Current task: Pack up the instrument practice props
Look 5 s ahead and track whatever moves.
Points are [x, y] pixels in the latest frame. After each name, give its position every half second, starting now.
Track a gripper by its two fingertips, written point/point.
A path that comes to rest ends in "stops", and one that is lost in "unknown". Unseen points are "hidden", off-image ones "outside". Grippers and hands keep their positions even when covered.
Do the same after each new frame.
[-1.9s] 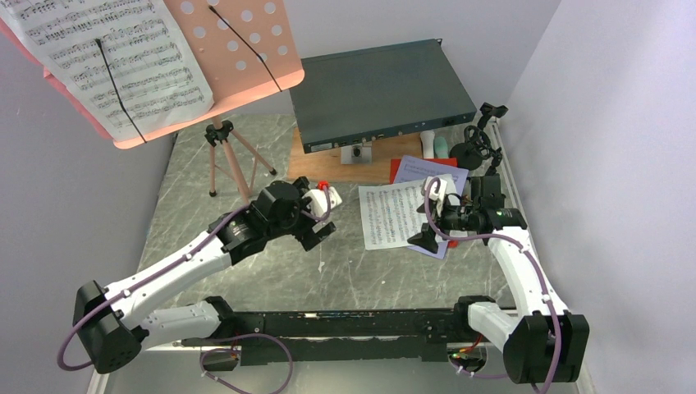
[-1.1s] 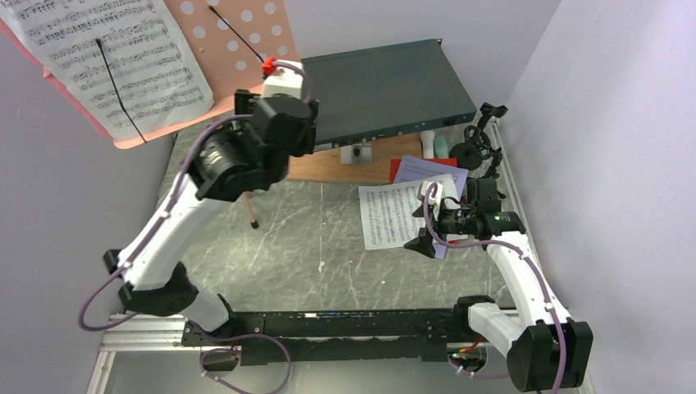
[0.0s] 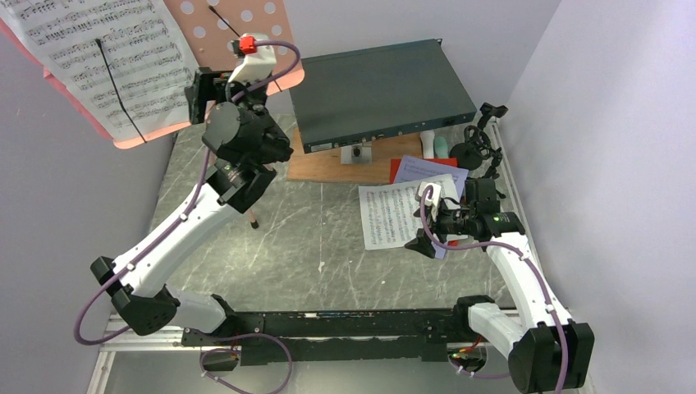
white sheet music page: [111, 57] [111, 57] [105, 58] [98, 59] [121, 54] [145, 53] [165, 59] [209, 76] [268, 104] [324, 136] [345, 170]
pink sheet music page: [106, 61] [106, 61] [101, 63] [96, 64] [111, 62] [125, 61] [132, 61] stops
robot's left gripper: [188, 87]/[227, 84] [180, 92]/[218, 89] [184, 90]/[204, 88] [183, 91]/[183, 91] [215, 104]/[215, 104] [230, 107]/[230, 107] [250, 118]/[250, 118] [267, 129]/[267, 129] [290, 163]/[290, 163] [329, 201]/[329, 201] [356, 240]/[356, 240]

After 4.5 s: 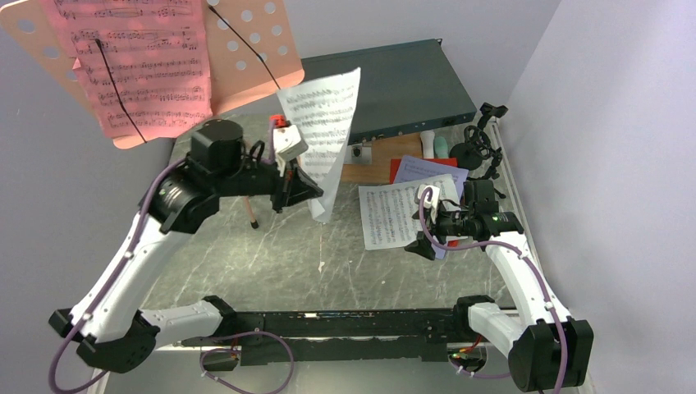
white sheet music page: [323, 134] [344, 168] [365, 203] [385, 236] [386, 237] [387, 233] [406, 221] [414, 212] [418, 206] [418, 196] [416, 193]
robot's left gripper: [323, 192]/[323, 192] [353, 234]/[353, 234] [348, 258]/[348, 258] [350, 265]/[350, 265] [354, 266]/[354, 266] [354, 266]/[354, 266] [330, 233]/[345, 256] [304, 228]/[326, 248] stops
robot's right gripper: [405, 247]/[412, 217] [404, 248]/[411, 219] [406, 242]/[417, 216] [410, 263]/[409, 230] [400, 270]/[389, 239] [396, 258]/[396, 258] [405, 232]/[405, 232] [413, 214]/[413, 214] [437, 230]/[437, 228] [435, 213]/[433, 207] [439, 216]/[439, 197]

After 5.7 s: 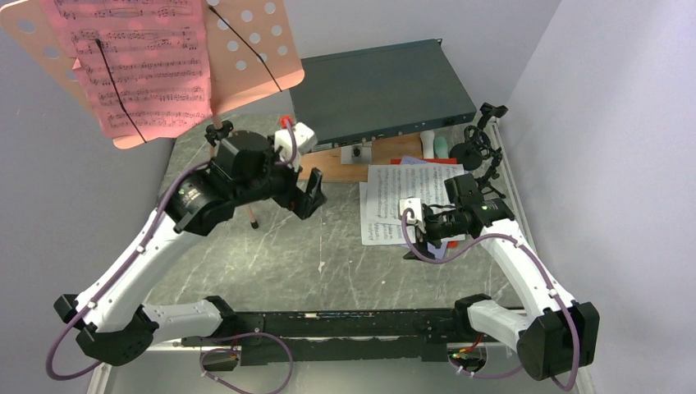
pink sheet music page: [135, 61] [135, 61] [135, 61] [135, 61] [135, 61] [151, 63] [169, 65] [244, 132] [297, 151] [357, 222] [374, 234]
robot's left gripper: [299, 176]/[326, 198] [239, 122]/[279, 134] [208, 105]/[243, 112] [192, 85]/[223, 88] [186, 91]/[210, 92] [195, 98]/[195, 98] [235, 113]/[235, 113] [292, 154]/[292, 154] [323, 187]/[323, 187] [353, 229]/[353, 229] [350, 245]/[350, 245]

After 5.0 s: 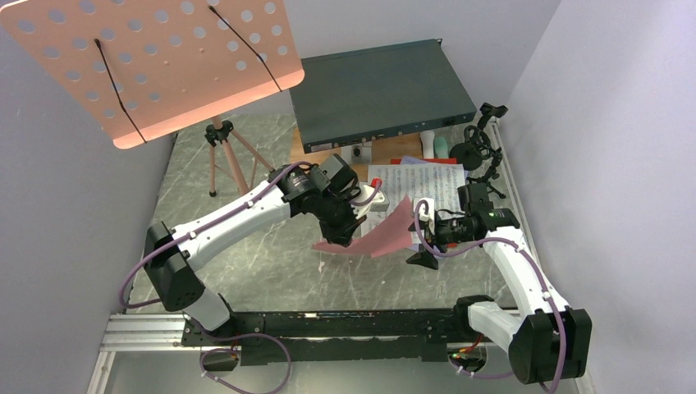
pink sheet music page: [374, 234] [371, 227] [370, 225] [368, 226] [366, 227] [379, 192] [397, 191] [415, 218] [416, 206] [410, 183] [427, 190]
robot's left gripper: [348, 245]/[348, 245] [342, 234]/[342, 234] [342, 232]/[342, 232] [342, 232]/[342, 232] [339, 233]/[339, 233] [340, 221]/[340, 221] [362, 179]/[362, 179] [360, 221]/[368, 234] [342, 210]/[359, 229] [310, 206]/[333, 226] [301, 210]/[325, 230]
robot's right gripper: [407, 260]/[408, 230] [412, 245]/[412, 208] [407, 245]/[403, 210] [403, 238]/[399, 203] [403, 225]/[402, 215] [407, 206]/[407, 206] [424, 174]/[424, 174] [438, 225]/[438, 224] [438, 202]/[438, 202] [434, 160]/[434, 159] [444, 242]/[444, 241]

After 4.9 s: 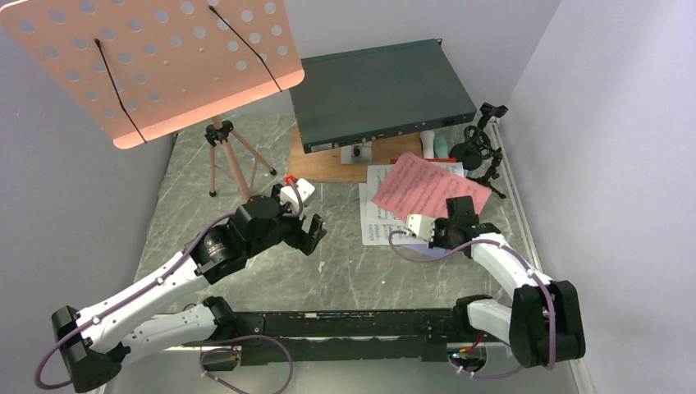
pink tripod music stand: [163, 72] [163, 72] [163, 72] [163, 72] [163, 72] [163, 72] [163, 72] [162, 74] [159, 82] [162, 83] [170, 92]
robot's left gripper: [301, 210]/[325, 230] [301, 215]/[325, 236] [295, 214]/[322, 233] [270, 210]/[302, 221] [243, 202]/[277, 202] [216, 185]/[246, 177] [227, 175]/[246, 171] [238, 177]/[242, 177] [244, 186]/[247, 186] [249, 187]/[253, 187] [251, 191]/[259, 192]
robot's right gripper: [444, 236]/[445, 236] [444, 209]/[444, 209] [426, 222]/[437, 195] [406, 248]/[410, 216] stops

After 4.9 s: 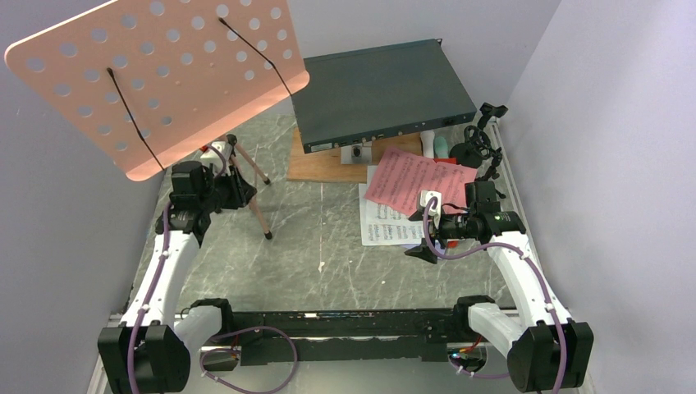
robot's left gripper: [249, 190]/[256, 190] [249, 194]/[261, 194] [246, 201]/[265, 200] [247, 208]/[265, 203] [246, 205]/[257, 192] [244, 186]/[246, 172] [223, 181]/[226, 168] [224, 175]/[226, 164] [222, 162]/[220, 152] stops

